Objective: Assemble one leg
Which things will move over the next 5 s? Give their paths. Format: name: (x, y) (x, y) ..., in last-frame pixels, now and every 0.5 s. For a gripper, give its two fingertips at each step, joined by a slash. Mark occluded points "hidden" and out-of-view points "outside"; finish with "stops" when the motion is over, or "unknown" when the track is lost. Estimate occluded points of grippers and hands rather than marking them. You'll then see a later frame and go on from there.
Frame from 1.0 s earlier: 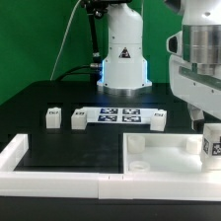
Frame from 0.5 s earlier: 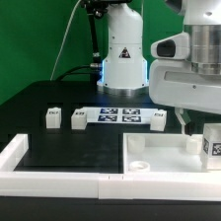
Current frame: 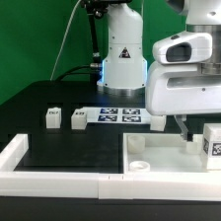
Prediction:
gripper: (192, 139)/outside (205, 139)/outside (206, 137)/outside (209, 136)/(219, 144) (209, 135)/(219, 145) (204, 134)/outside (193, 141)/outside (194, 143)/outside (204, 141)/outside (209, 139)/outside (210, 139)/(219, 146)

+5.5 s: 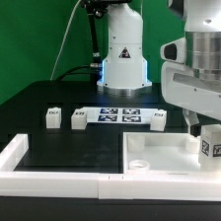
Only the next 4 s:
gripper: (199, 137)/outside (190, 140)/outside (187, 143)/outside (199, 142)/(219, 142) (205, 140)/outside (210, 138)/(217, 146) (213, 138)/(211, 145) (214, 136)/(212, 148) (214, 134)/(212, 151)

